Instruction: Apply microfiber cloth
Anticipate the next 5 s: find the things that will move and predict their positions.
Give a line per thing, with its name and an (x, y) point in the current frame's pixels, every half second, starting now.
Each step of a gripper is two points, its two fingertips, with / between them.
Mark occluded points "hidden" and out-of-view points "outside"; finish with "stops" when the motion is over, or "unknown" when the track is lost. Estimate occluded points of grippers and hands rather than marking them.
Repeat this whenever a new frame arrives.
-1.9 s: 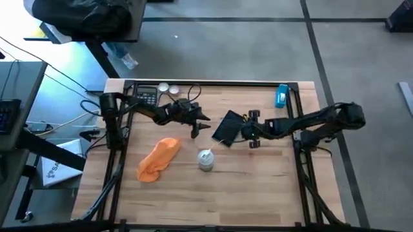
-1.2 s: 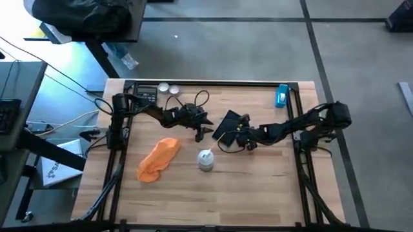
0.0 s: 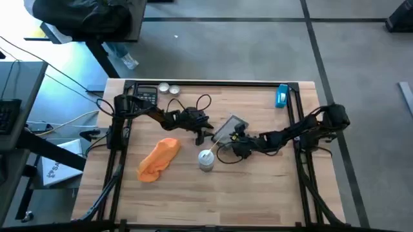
black smartphone with teal edge: (230, 130) (230, 131) (232, 133) (234, 119) (231, 114) (227, 115) (223, 116) (224, 117) (226, 119) stops
left gripper: (214, 128)/(214, 135) (214, 128)/(214, 135) (212, 121)/(212, 129) (211, 112)/(210, 122) (212, 104)/(212, 113) (213, 105)/(213, 115) (214, 105)/(214, 114) (214, 109)/(214, 112) (217, 112)/(217, 115) stops
right gripper: (229, 133)/(231, 137) (229, 135)/(230, 138) (231, 133)/(232, 136) (237, 118)/(236, 121) (237, 112)/(236, 114) (232, 113)/(232, 115) (228, 113)/(227, 116) (227, 113)/(226, 116) (223, 111)/(223, 118) stops

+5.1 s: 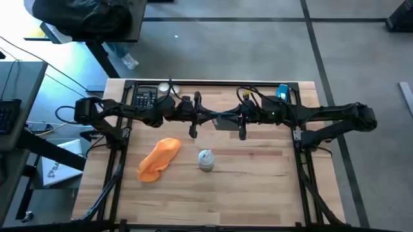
black smartphone with teal edge: (226, 121) (229, 120) (243, 113) (245, 118) (245, 119) (244, 120) (242, 121) (243, 119) (239, 116) (235, 118) (234, 124)
left gripper: (218, 113)/(217, 117) (217, 116)/(215, 122) (210, 137)/(206, 146) (218, 144)/(214, 149) (217, 144)/(216, 146) (218, 149)/(217, 150) stops
right gripper: (221, 113)/(221, 117) (224, 113)/(224, 116) (239, 107)/(238, 110) (242, 112)/(241, 115) (243, 113)/(242, 116) (243, 116)/(241, 119) (242, 119)/(240, 121) (243, 115)/(241, 118) (240, 112)/(238, 115) (236, 113)/(234, 116) (235, 119)/(233, 121)

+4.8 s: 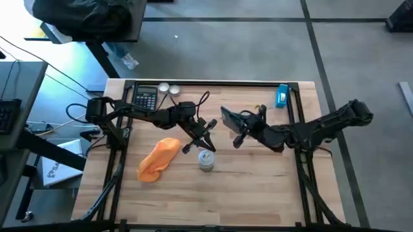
black smartphone with teal edge: (233, 121) (236, 128) (236, 133) (232, 132) (228, 119) (230, 121) (237, 121) (234, 129) (234, 130) (247, 114) (241, 115)
right gripper: (234, 116)/(232, 119) (235, 123)/(234, 126) (235, 129)/(234, 132) (233, 128)/(231, 131) (230, 115)/(228, 118) (232, 116)/(230, 119) (238, 116)/(237, 119) (235, 124)/(233, 127) (236, 128)/(234, 130) (241, 126)/(243, 128) (237, 130)/(238, 133)

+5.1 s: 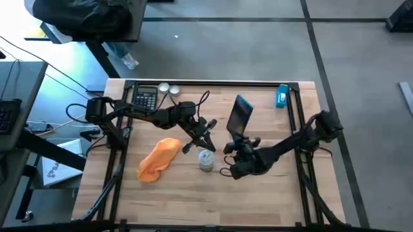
black smartphone with teal edge: (239, 116) (237, 118) (238, 116) (234, 130) (231, 138) (235, 130) (240, 138) (243, 135) (243, 140) (241, 149) (240, 154)
left gripper: (216, 151)/(215, 152) (216, 151)/(215, 152) (216, 151)/(215, 152) (216, 151)/(215, 152) (216, 152)/(215, 153) (216, 152)/(214, 153) (216, 153)/(214, 154) (216, 149)/(215, 151) (213, 149)/(211, 151) (202, 165)/(201, 167) (197, 181)/(196, 183)
right gripper: (236, 131)/(236, 135) (232, 133)/(232, 137) (232, 132)/(232, 135) (231, 146)/(232, 150) (230, 154)/(230, 157) (232, 146)/(233, 149) (235, 154)/(235, 157) (238, 152)/(239, 155) (239, 150)/(238, 153) (240, 150)/(238, 153) (240, 154)/(239, 156)

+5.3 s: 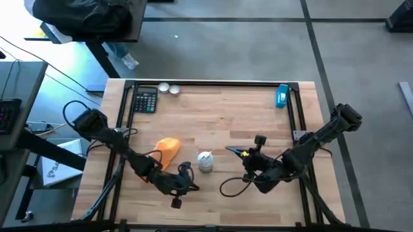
black smartphone with teal edge: (239, 153) (240, 153) (240, 154) (239, 155) (231, 162) (221, 170) (217, 170) (213, 169) (213, 169) (214, 166) (214, 161)
small bottle with white cap: (205, 162) (205, 161) (208, 148) (210, 131) (211, 127) stops
orange microfiber cloth: (158, 160) (158, 160) (158, 160) (158, 160) (158, 160) (158, 160) (158, 160) (158, 160) (158, 159) (166, 159) (176, 159)
left gripper: (200, 188)/(199, 190) (207, 167)/(206, 173) (211, 150)/(210, 157) (213, 134)/(214, 141) (203, 143)/(203, 151) (190, 159)/(189, 167) (176, 159)/(174, 169) (162, 157)/(159, 168) (158, 159)/(156, 163) (164, 158)/(163, 161) (172, 155)/(172, 159)
right gripper: (239, 153)/(238, 155) (240, 153)/(239, 155) (241, 154)/(239, 156) (241, 155)/(239, 158) (231, 161)/(230, 164) (219, 168)/(218, 171) (213, 168)/(213, 172) (210, 167)/(209, 170) (210, 167)/(210, 170) (211, 163)/(210, 167) (211, 159)/(211, 162)

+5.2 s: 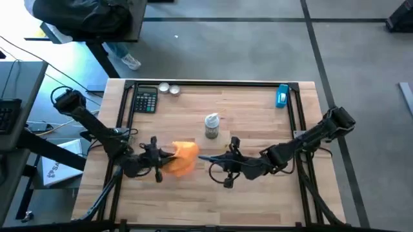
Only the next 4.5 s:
black smartphone with teal edge: (214, 160) (210, 144) (204, 148) (202, 148) (202, 148) (201, 149) (202, 147) (201, 150) stops
orange microfiber cloth: (180, 159) (190, 158) (196, 157) (198, 160) (201, 162) (203, 166) (197, 159) (196, 161) (198, 165) (199, 167)
left gripper: (176, 155)/(176, 158) (181, 152)/(181, 155) (190, 147)/(191, 151) (194, 153)/(194, 156) (199, 156)/(199, 159) (200, 158)/(200, 161) (192, 148)/(192, 152) (191, 150)/(190, 154) (194, 156)/(194, 159) (197, 160)/(197, 164)
right gripper: (212, 157)/(211, 160) (211, 143)/(210, 146) (205, 146)/(204, 149) (205, 146)/(203, 149) (205, 145)/(203, 148) (205, 146)/(203, 149) (205, 145)/(203, 148) (204, 147)/(203, 150) stops

